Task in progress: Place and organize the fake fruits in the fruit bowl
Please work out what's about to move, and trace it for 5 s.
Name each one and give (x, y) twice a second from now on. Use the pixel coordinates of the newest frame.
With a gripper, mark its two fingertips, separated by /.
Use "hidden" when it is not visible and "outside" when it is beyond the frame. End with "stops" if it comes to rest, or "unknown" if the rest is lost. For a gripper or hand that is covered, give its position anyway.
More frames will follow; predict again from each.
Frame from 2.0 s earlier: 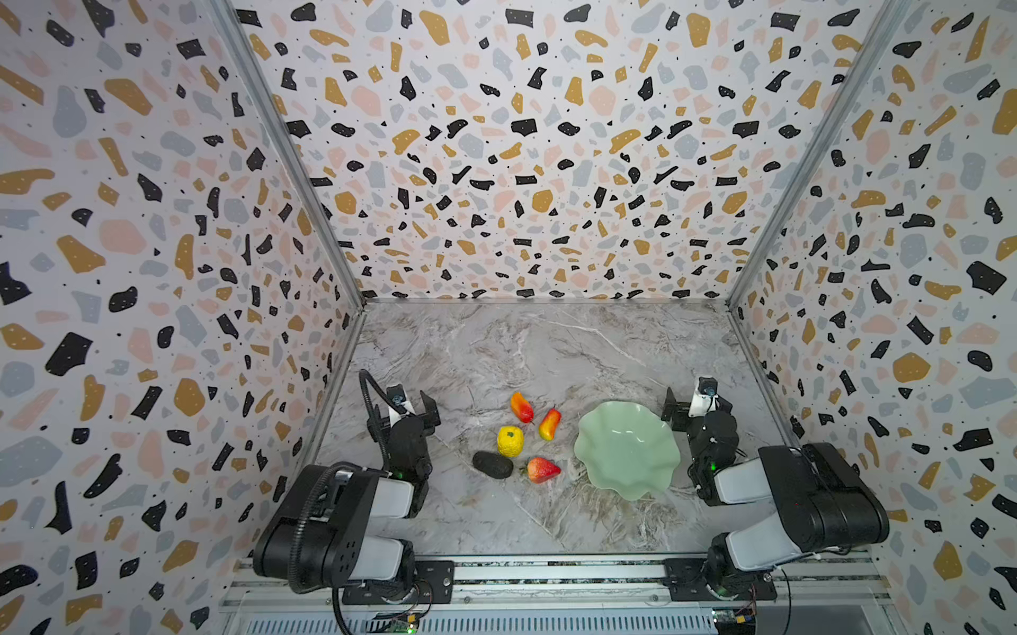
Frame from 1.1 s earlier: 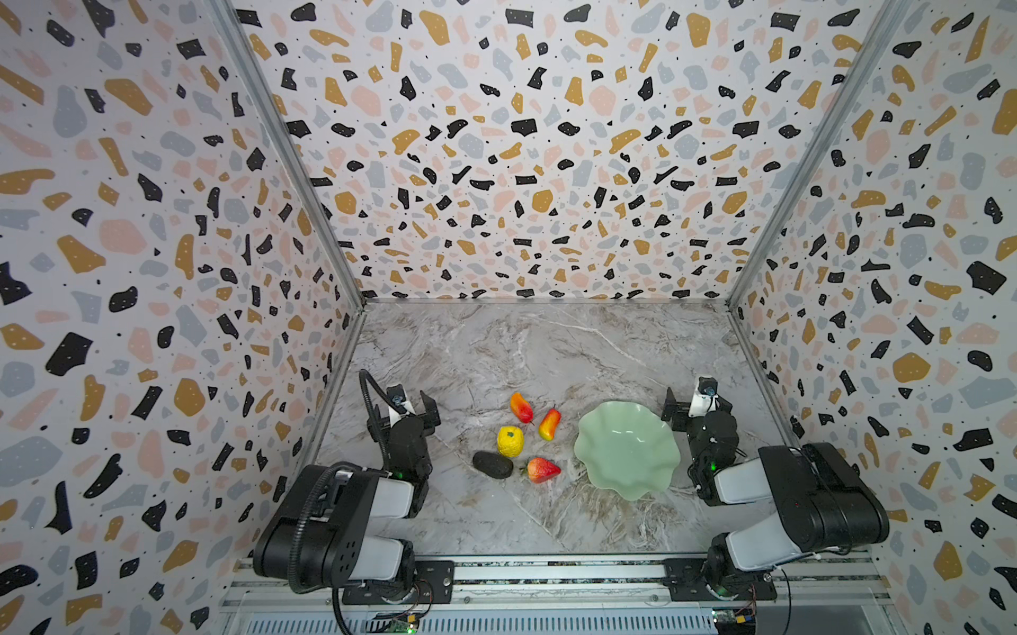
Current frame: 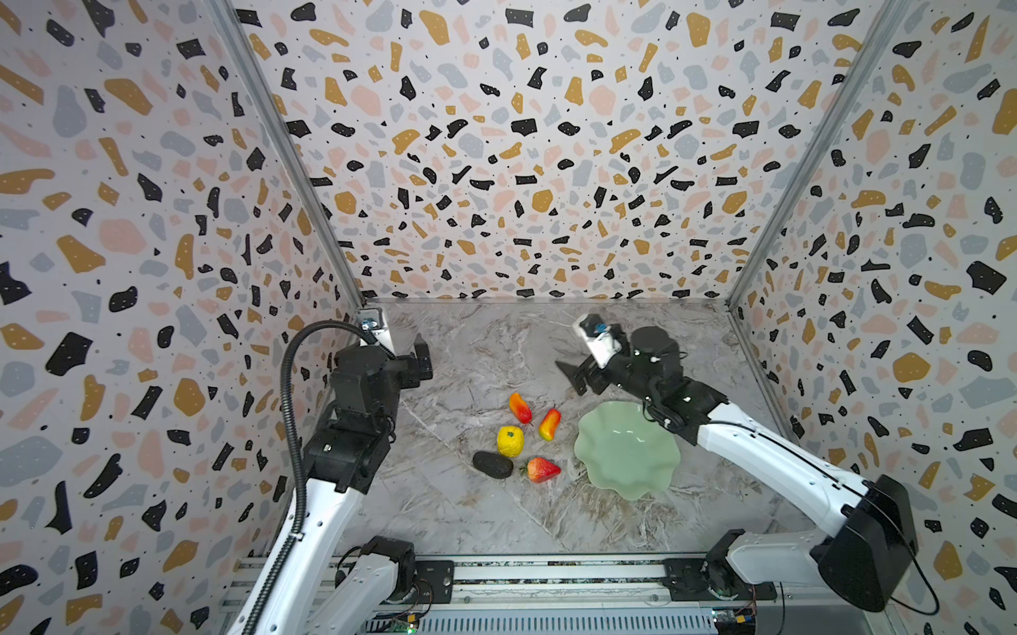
dark avocado: (493, 464) (493, 464) (493, 464) (489, 467) (488, 466) (496, 457) (591, 429) (634, 452) (645, 450) stops
left gripper: (369, 340)/(420, 333) (413, 375)/(442, 377) (416, 379)/(443, 381) (416, 379)/(443, 381) (416, 379)/(445, 381) stops
right gripper: (556, 362)/(599, 340) (502, 465)/(528, 435) (488, 474)/(510, 448) (485, 476)/(499, 454) (485, 476)/(498, 455) (494, 468)/(507, 446) (586, 438)/(605, 424) (626, 453)/(646, 447) (634, 443)/(657, 440) (591, 420)/(631, 413) (505, 443)/(533, 423)

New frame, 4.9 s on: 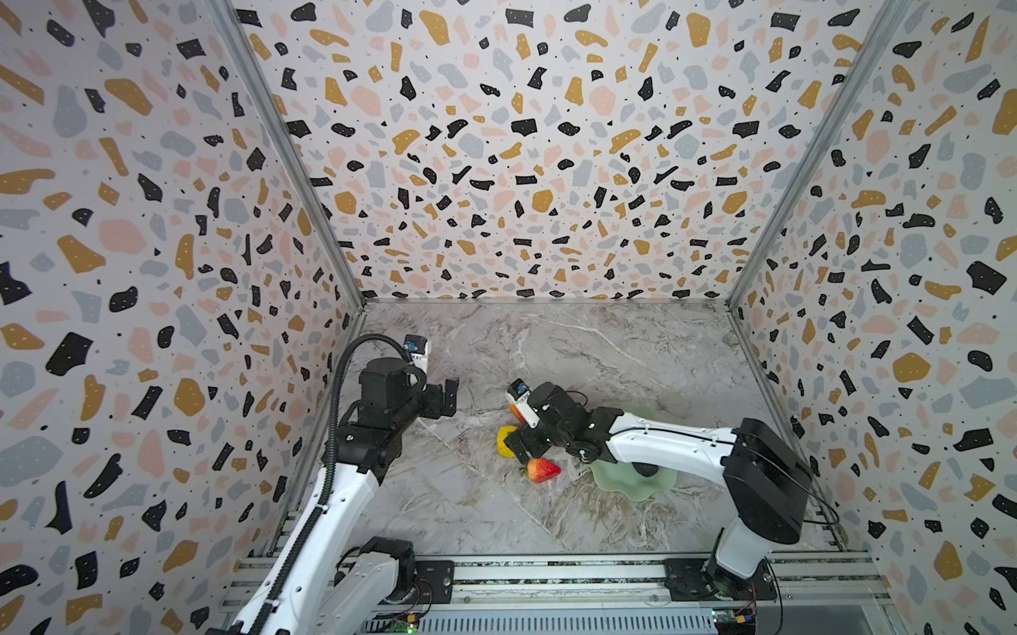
yellow apple: (510, 440) hidden (507, 443) (531, 410) (597, 427) (616, 441) stops
right gripper: (507, 443)/(536, 422) (496, 443)/(525, 425) (497, 442)/(520, 429) (520, 413)/(544, 400) (587, 424)/(610, 415) (607, 435)/(630, 427) (597, 428)/(625, 419) (583, 411)/(622, 401) (536, 412)/(571, 397) (507, 414)/(531, 399) (521, 409)/(537, 397)

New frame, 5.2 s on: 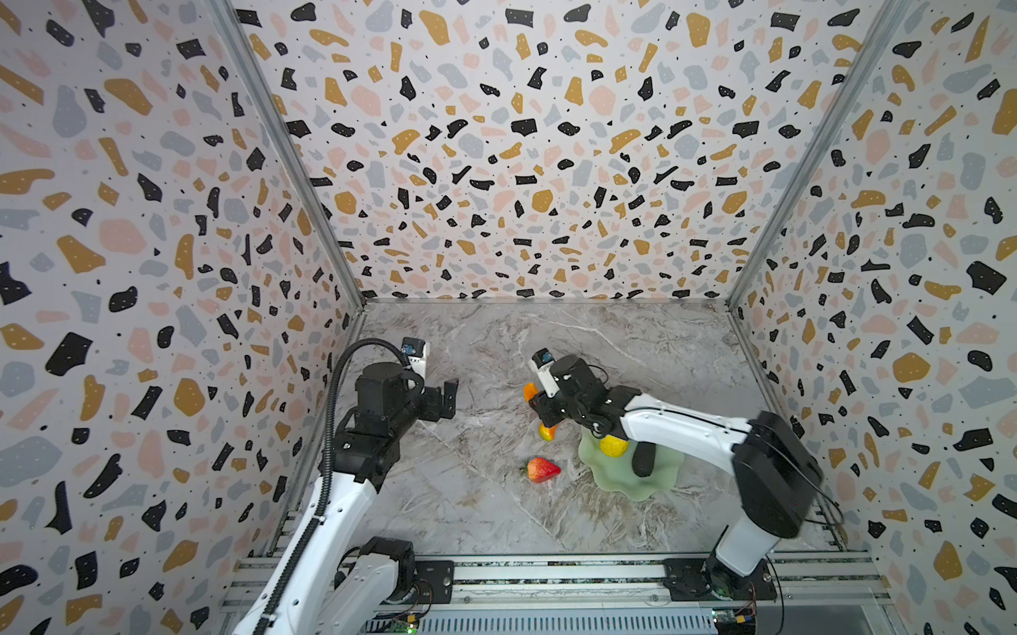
orange-red mango: (536, 398) (621, 406) (645, 421) (636, 429) hidden hidden (636, 432) (636, 432) (636, 432) (636, 432) hidden
right gripper: (531, 405)/(547, 392) (613, 412)/(634, 404) (636, 422)/(656, 418) (629, 427)/(648, 421) (611, 417)/(646, 412) (536, 414)/(569, 402) (532, 413)/(564, 405) (528, 415)/(561, 407) (527, 420)/(561, 408) (523, 425)/(558, 411) (518, 433)/(550, 418)

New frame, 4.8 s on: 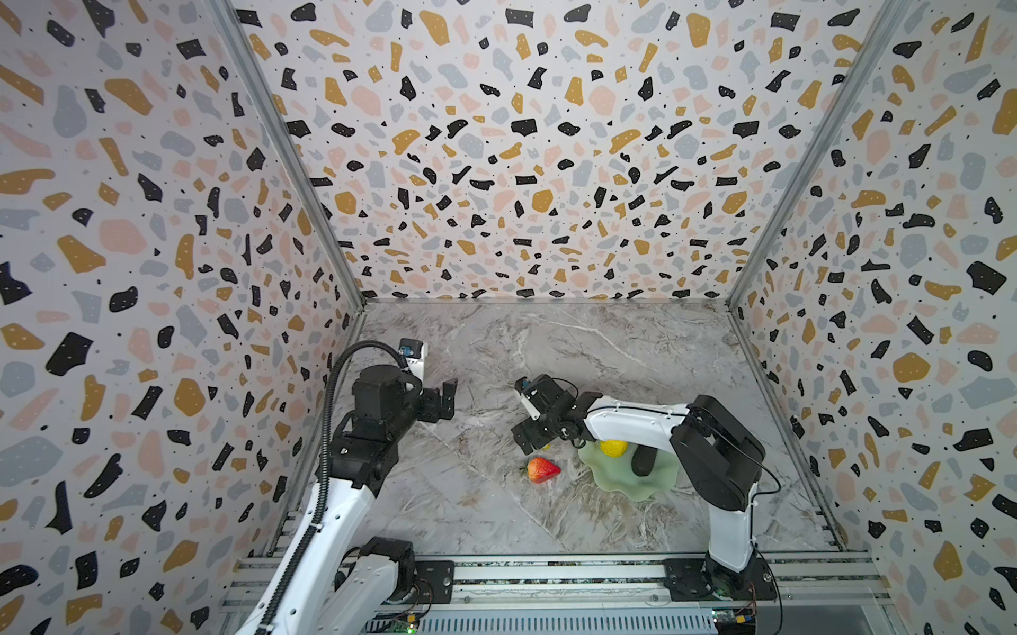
red-yellow mango: hidden hidden hidden (604, 433) (604, 448) (604, 456) (611, 464) stops
red strawberry: (542, 470) (542, 470) (542, 470) (542, 470) (542, 470) (542, 470) (542, 470) (542, 470) hidden hidden (572, 443)
right gripper: (513, 433)/(553, 416) (523, 432)/(547, 420) (527, 427)/(546, 416) (569, 432)/(588, 421) (595, 452)/(614, 440) (595, 460)/(615, 448) (592, 455)/(620, 441) (547, 466)/(578, 447) (525, 480)/(555, 459) (528, 476)/(550, 461) (555, 454)/(576, 439)

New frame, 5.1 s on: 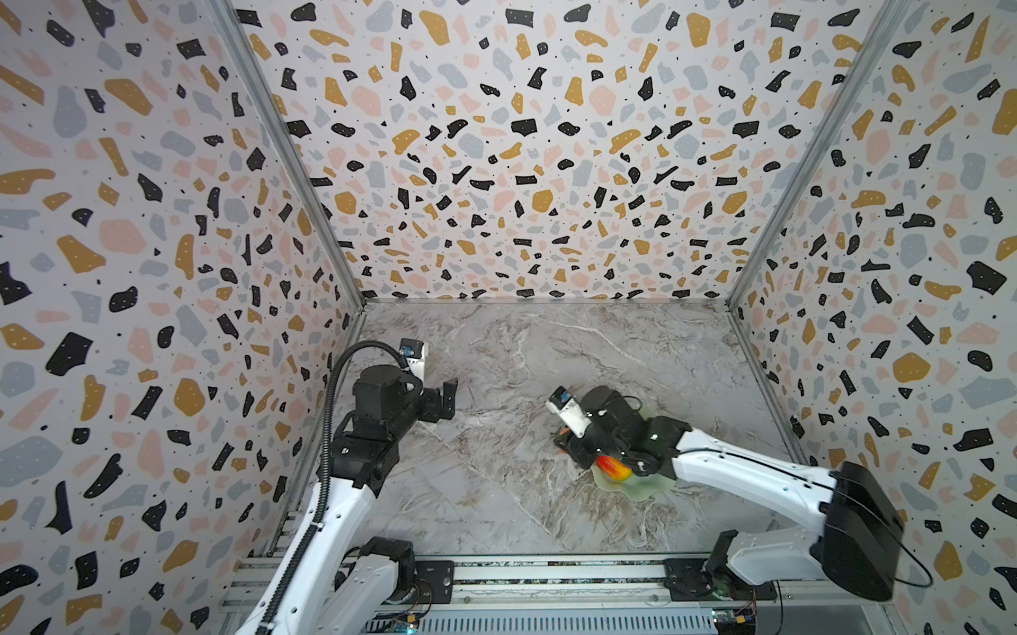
red strawberry: (572, 443) (655, 421) (647, 419) (642, 422) (643, 422) (646, 424) (652, 431) stops
left gripper: (423, 378)/(454, 381) (423, 378)/(454, 381) (423, 378)/(454, 381) (423, 378)/(454, 381) (423, 378)/(454, 381) (423, 378)/(454, 381) (423, 378)/(454, 381) (398, 393)/(436, 386) (370, 411)/(414, 392) (370, 410)/(417, 393) (375, 406)/(423, 391)
right gripper: (563, 448)/(583, 433) (644, 424)/(667, 419) (636, 422)/(659, 418) (633, 425)/(655, 419) (632, 425)/(656, 419) (635, 427)/(659, 420) (629, 409)/(670, 411) (652, 393)/(698, 402) (679, 378)/(728, 392) (676, 379)/(727, 390) (671, 387)/(720, 395)

